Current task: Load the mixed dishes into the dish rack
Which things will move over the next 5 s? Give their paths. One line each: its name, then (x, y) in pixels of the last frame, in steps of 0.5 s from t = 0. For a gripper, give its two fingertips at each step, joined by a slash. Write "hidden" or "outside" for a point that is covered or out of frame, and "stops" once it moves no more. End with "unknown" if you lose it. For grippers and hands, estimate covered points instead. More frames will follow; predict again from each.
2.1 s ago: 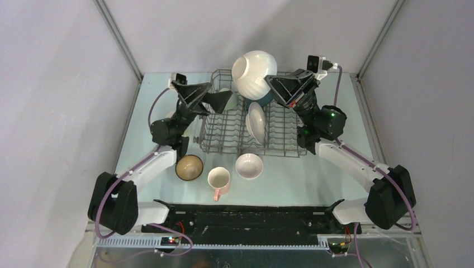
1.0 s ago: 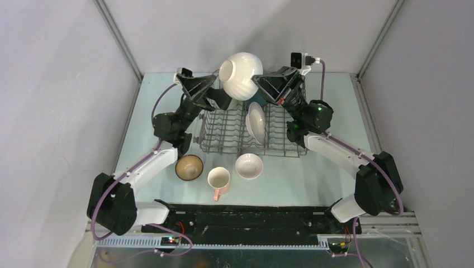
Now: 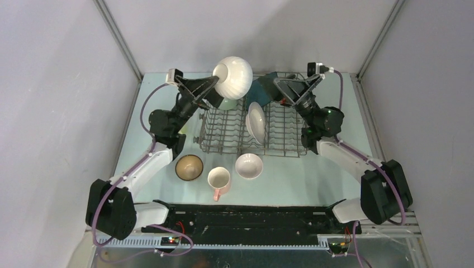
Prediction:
white ribbed bowl: (233, 78) (227, 89) (224, 98) (224, 109) (225, 113) (228, 113) (230, 113) (230, 115) (225, 118) stops
robot's left gripper: (229, 84)/(218, 77) (221, 93)/(221, 84) (216, 102)/(221, 92) (218, 109)/(226, 100) (220, 114)/(229, 106) (222, 113)/(231, 105) (225, 112)/(234, 105) (223, 115)/(235, 109) (208, 116)/(225, 110) (196, 110)/(215, 103) (191, 133)/(209, 131)
robot's right gripper: (273, 78)/(259, 77) (287, 85)/(283, 88) (295, 96)/(299, 96) (296, 99)/(302, 100) (297, 100)/(304, 102) (298, 100)/(305, 103) (298, 100)/(305, 103) (300, 102)/(307, 105) (300, 102)/(307, 106) (289, 122)/(301, 124) (259, 170)/(277, 165)

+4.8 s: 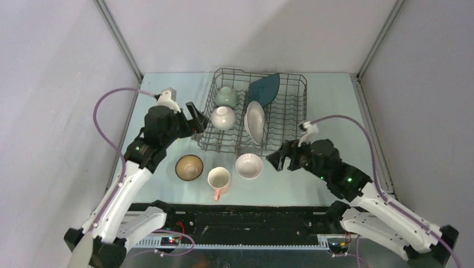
small pinkish-white bowl: (249, 166) (249, 166) (249, 166) (249, 166) (249, 166) (247, 164) (242, 153) (241, 145) (242, 142) (242, 141) (251, 138)
robot's left gripper: (189, 123)/(208, 119) (193, 140)/(211, 139) (207, 147)/(222, 150) (225, 156)/(236, 159) (234, 160)/(242, 162) (238, 163)/(238, 163) (233, 150)/(233, 150) (233, 141)/(233, 141) (235, 137)/(235, 137) (236, 135)/(236, 135) (229, 134)/(239, 137)
robot's right gripper: (267, 157)/(283, 153) (259, 165)/(273, 165) (257, 164)/(267, 166) (272, 154)/(281, 155) (278, 155)/(287, 157) (278, 154)/(288, 154) (274, 154)/(290, 149) (261, 151)/(271, 142) (247, 151)/(257, 145) (248, 143)/(255, 141) (252, 139)/(259, 138)

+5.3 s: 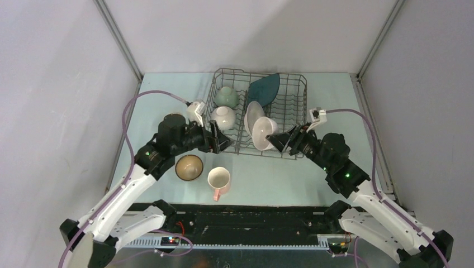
small pinkish-white bowl: (265, 133) (293, 126) (292, 116) (290, 110) (291, 103) (291, 99) stops
robot's left gripper: (218, 137)/(233, 141) (187, 132)/(207, 135) (184, 132)/(205, 137) (183, 132)/(205, 137) (184, 132)/(206, 136) (184, 132)/(206, 135) (185, 132)/(207, 135) (186, 133)/(208, 137) (184, 142)/(206, 145) (173, 156)/(193, 148) (175, 169)/(188, 158)
robot's right gripper: (268, 135)/(277, 134) (292, 130)/(307, 128) (282, 129)/(291, 117) (285, 119)/(287, 106) (291, 112)/(292, 99) (292, 101)/(292, 90) (290, 104)/(291, 92) (290, 109)/(290, 90) (281, 122)/(281, 102) (267, 137)/(276, 116) (279, 130)/(303, 120)

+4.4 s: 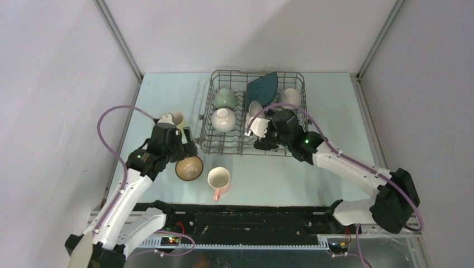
brown bowl: (189, 167) (189, 167) (189, 167) (189, 167) (189, 167) (192, 163) (177, 149) (194, 137) (224, 129) (229, 127) (230, 124)
robot's left gripper: (174, 154)/(195, 148) (174, 167)/(188, 156) (175, 168)/(187, 158) (166, 166)/(180, 154) (174, 176)/(186, 166) (183, 170)/(183, 170) (164, 157)/(164, 157) (192, 140)/(192, 140) (220, 131)/(220, 131) (224, 128)/(224, 128) (226, 126)/(226, 126)
robot's right gripper: (267, 137)/(274, 116) (277, 129)/(301, 119) (280, 135)/(303, 127) (276, 136)/(298, 127) (273, 135)/(295, 126) (273, 135)/(294, 126) (271, 137)/(292, 127) (264, 141)/(281, 131) (252, 146)/(267, 136) (239, 144)/(253, 135) (235, 136)/(247, 130)

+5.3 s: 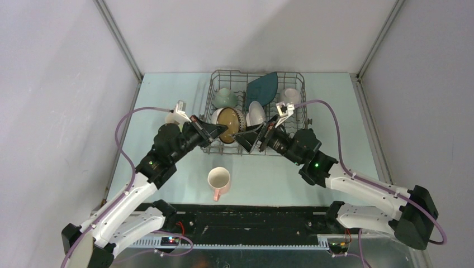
brown bowl: (231, 125) (232, 127) (234, 128) (245, 126) (277, 126) (292, 126) (293, 125) (290, 123) (289, 119) (287, 116) (287, 115)
robot's left gripper: (226, 127)/(226, 127) (226, 129)/(226, 129) (225, 130)/(229, 127) (223, 131)/(230, 125) (210, 131)/(221, 125) (186, 128)/(204, 124) (178, 133)/(199, 134) (175, 134)/(197, 137) (175, 134)/(198, 137) (173, 134)/(196, 136) (171, 135)/(194, 137)
robot's right gripper: (232, 134)/(243, 128) (232, 135)/(241, 130) (234, 135)/(244, 131) (242, 133)/(254, 130) (278, 126)/(292, 123) (289, 140)/(300, 129) (291, 134)/(300, 121) (291, 132)/(296, 118) (293, 124)/(296, 111) (289, 118)/(291, 105) (289, 118)/(291, 105)

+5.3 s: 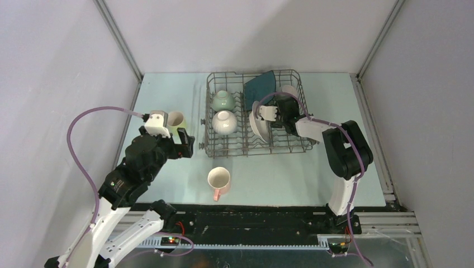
pink mug: (218, 181) (218, 181) (218, 181) (218, 181) (218, 181) (219, 181) (221, 181) (224, 170) (231, 145) (239, 129) (244, 122)
robot's left gripper: (170, 135)/(194, 137) (170, 136)/(194, 137) (170, 136)/(194, 138) (180, 141)/(202, 144) (199, 164)/(217, 167) (204, 178)/(221, 178) (213, 180)/(213, 180) (216, 170)/(216, 170) (221, 140)/(221, 140) (229, 125)/(229, 125) (236, 119)/(236, 119)
robot's right gripper: (289, 118)/(291, 105) (289, 122)/(291, 105) (287, 125)/(290, 105) (284, 114)/(297, 96) (274, 123)/(297, 113) (284, 131)/(308, 126) (282, 133)/(304, 129) (276, 137)/(297, 131) (274, 141)/(291, 136) (256, 157)/(261, 151) (240, 147)/(239, 143)

